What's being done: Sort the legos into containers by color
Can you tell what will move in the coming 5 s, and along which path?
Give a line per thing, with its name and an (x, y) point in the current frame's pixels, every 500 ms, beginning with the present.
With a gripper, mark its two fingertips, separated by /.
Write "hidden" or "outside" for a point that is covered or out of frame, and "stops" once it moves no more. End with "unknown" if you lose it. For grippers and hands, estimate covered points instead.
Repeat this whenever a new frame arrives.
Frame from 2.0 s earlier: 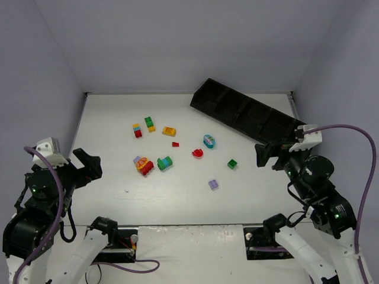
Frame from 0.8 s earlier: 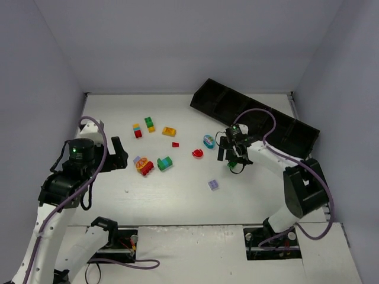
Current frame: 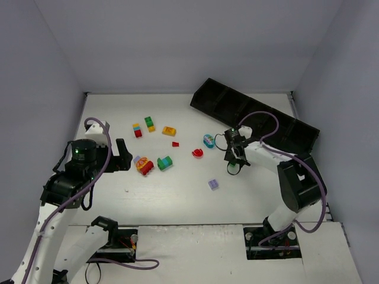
green square brick: (232, 164) hidden hidden (301, 146) (301, 146) (301, 146) (301, 146) hidden hidden (301, 146) (301, 146)
lavender square brick: (213, 185) (213, 185) (213, 185) (213, 185) (213, 185) (213, 185) (213, 185) hidden hidden hidden (274, 131)
robot's left gripper: (109, 157)/(131, 156) (110, 156)/(132, 156) (110, 157)/(132, 156) (112, 157)/(134, 156) (114, 156)/(136, 156) (114, 156)/(136, 155) (116, 156)/(138, 156) (117, 156)/(139, 156) (116, 157)/(137, 156) (114, 158)/(136, 157) (112, 159)/(134, 158)
robot's right gripper: (231, 159)/(238, 161) (286, 130)/(292, 135) (304, 139)/(310, 144) (296, 124)/(312, 135) (231, 137)/(251, 141) (205, 174)/(223, 172) (208, 182)/(215, 181) (246, 139)/(253, 141) (272, 124)/(279, 127) (256, 115)/(270, 119) (201, 135)/(218, 131)

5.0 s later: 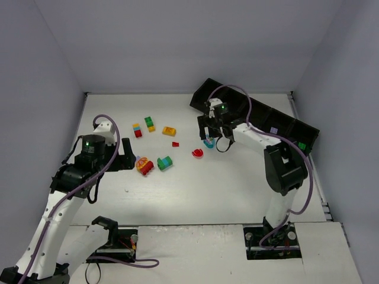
teal oval printed brick: (208, 141) (208, 141) hidden hidden hidden (256, 119) (256, 119) (256, 119) hidden hidden (256, 119)
red rounded piece: (197, 153) (197, 153) (197, 153) (197, 153) (197, 153) (197, 153) (197, 153) hidden hidden (228, 114) hidden
robot's right gripper: (201, 135)/(217, 131) (206, 142)/(213, 140) (239, 116)/(248, 116) (244, 110)/(254, 111) (235, 116)/(249, 116) (192, 147)/(208, 141) (189, 157)/(203, 152) (194, 152)/(203, 148) (217, 104)/(227, 103) (219, 104)/(235, 103) (188, 118)/(201, 113)

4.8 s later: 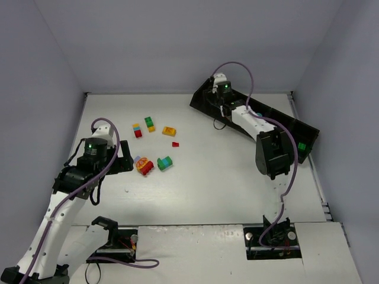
small red brick: (175, 144) (175, 144) hidden hidden hidden hidden (235, 106) (235, 106) (235, 106) hidden hidden
yellow printed brick: (169, 131) (169, 131) (169, 131) (169, 131) (169, 131) (169, 131) (169, 131) (169, 131) (182, 111) hidden hidden
robot's right gripper: (206, 107)/(220, 104) (172, 143)/(182, 135) (170, 147)/(178, 141) (178, 142)/(181, 140) (227, 101)/(231, 100) (220, 100)/(234, 96) (171, 125)/(180, 114) (168, 138)/(176, 128) (177, 120)/(181, 116) (210, 89)/(216, 87) (205, 94)/(215, 89)

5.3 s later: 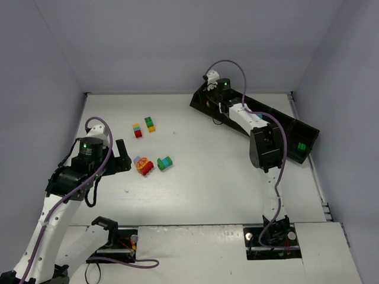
green square brick: (169, 161) (169, 161) (169, 161) hidden hidden hidden (183, 154) stops
teal square brick: (165, 163) (165, 163) (165, 163) (165, 163) (165, 164) (177, 164) (179, 152) stops
green rounded brick: (161, 164) (161, 164) (161, 164) (161, 165) (161, 165) (172, 163) (174, 151) (176, 147) stops
robot's left gripper: (107, 165)/(130, 160) (108, 165)/(130, 161) (110, 168)/(131, 164) (113, 169)/(134, 164) (115, 168)/(135, 163) (122, 163)/(141, 157) (149, 147)/(164, 142) (167, 152)/(180, 146) (174, 151)/(182, 147) (177, 151)/(182, 149) (176, 151)/(180, 150)
robot's right gripper: (200, 103)/(213, 96) (170, 150)/(179, 138) (173, 162)/(177, 149) (167, 170)/(168, 156) (167, 169)/(168, 162) (179, 170)/(180, 163) (180, 158)/(183, 150) stops

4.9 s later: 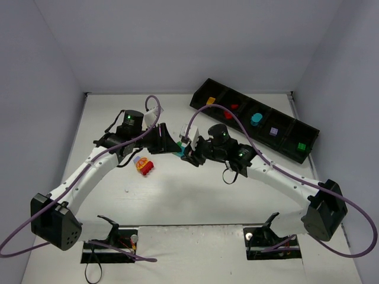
green square brick: (186, 153) (186, 155) hidden hidden hidden hidden hidden (297, 134) stops
teal square brick: (181, 151) (181, 150) (176, 146) (172, 149) (171, 153) (172, 153) (175, 150) (179, 144) (182, 140) stops
green rounded brick: (177, 149) (177, 148) (172, 143) (168, 146) (167, 150) (168, 150) (171, 147) (175, 141) stops
robot's left gripper: (176, 151)/(180, 150) (174, 151)/(179, 150) (170, 144)/(174, 143) (165, 151)/(169, 151) (165, 152)/(170, 152) (166, 153)/(171, 153) (170, 148)/(174, 147) (174, 143)/(178, 142) (177, 140)/(180, 139) (178, 140)/(181, 139) (174, 143)/(178, 141)
robot's right gripper: (182, 157)/(184, 150) (181, 158)/(184, 150) (202, 155)/(207, 149) (282, 125)/(289, 127) (297, 133)/(303, 137) (294, 128)/(306, 136) (238, 108)/(252, 104) (188, 149)/(193, 133) (180, 149)/(185, 133) (179, 144)/(181, 137) (180, 148)/(183, 141)

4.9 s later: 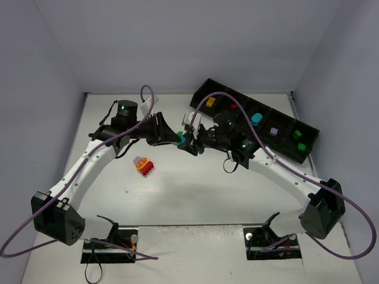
teal square brick: (182, 140) hidden hidden (246, 121) hidden hidden hidden (246, 121) (246, 121) hidden (246, 121)
green rounded brick: (178, 138) (170, 138) (164, 144) (162, 147) (156, 141) (154, 136) hidden hidden hidden hidden hidden
robot's left gripper: (176, 141)/(180, 140) (169, 142)/(173, 140) (163, 149)/(167, 148) (160, 151)/(164, 150) (155, 145)/(159, 146) (152, 139)/(157, 144) (154, 140)/(158, 145) (156, 140)/(160, 146) (156, 140)/(160, 146) (147, 134)/(162, 147) (142, 145)/(161, 152)
robot's right gripper: (179, 146)/(181, 138) (199, 148)/(203, 142) (240, 115)/(247, 114) (242, 114)/(254, 115) (226, 104)/(239, 104) (179, 126)/(188, 123) (163, 139)/(170, 134) (157, 139)/(163, 136) (156, 141)/(159, 140) (180, 132)/(183, 132) (280, 115)/(284, 117)

